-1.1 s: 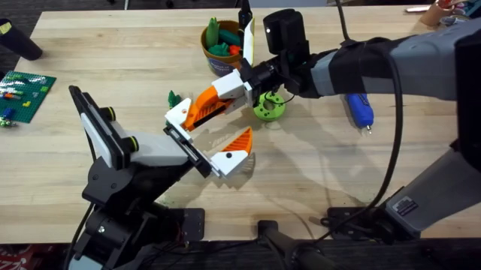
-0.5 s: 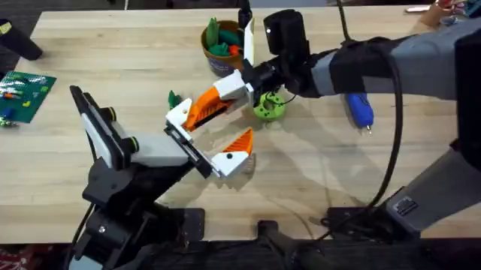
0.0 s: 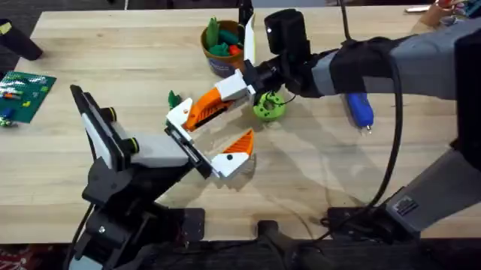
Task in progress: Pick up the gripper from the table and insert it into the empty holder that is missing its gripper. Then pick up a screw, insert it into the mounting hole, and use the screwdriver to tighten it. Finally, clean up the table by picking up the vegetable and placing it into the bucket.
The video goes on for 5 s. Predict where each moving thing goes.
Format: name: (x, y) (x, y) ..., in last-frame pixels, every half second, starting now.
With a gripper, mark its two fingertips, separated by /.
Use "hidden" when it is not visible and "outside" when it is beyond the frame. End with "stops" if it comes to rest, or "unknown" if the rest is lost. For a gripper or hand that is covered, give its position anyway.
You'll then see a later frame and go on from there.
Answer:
orange gripper finger with black pad: (207, 113) (212, 113) (215, 115) (220, 121) (221, 122) (222, 122) (222, 122) (222, 122) (222, 121) (219, 122) (217, 121)
left gripper: (228, 103)/(253, 129) (233, 103)/(256, 137) (237, 105)/(259, 143) (242, 112)/(264, 156) (243, 113)/(264, 158) (243, 113)/(265, 158) (243, 113)/(265, 158) (243, 113)/(265, 158) (243, 113)/(265, 158) (240, 113)/(264, 155) (238, 112)/(262, 151)
right gripper: (186, 127)/(192, 130) (191, 128)/(196, 130) (194, 123)/(199, 129) (201, 103)/(210, 123) (223, 105)/(232, 129) (232, 106)/(239, 127) (231, 106)/(237, 121) (230, 112)/(234, 121) (229, 114)/(233, 121) (225, 115)/(229, 121) (221, 114)/(225, 120)

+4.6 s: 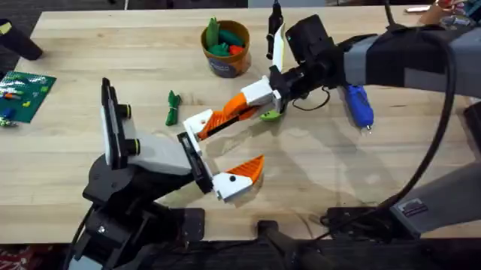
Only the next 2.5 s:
left gripper: (240, 113)/(264, 154) (237, 112)/(262, 150) (235, 110)/(260, 146) (234, 110)/(259, 146) (235, 110)/(260, 146) (239, 112)/(263, 152)
right gripper: (224, 116)/(228, 121) (220, 114)/(224, 120) (216, 113)/(220, 118) (215, 113)/(219, 118) (214, 113)/(218, 119) (212, 116)/(217, 124)

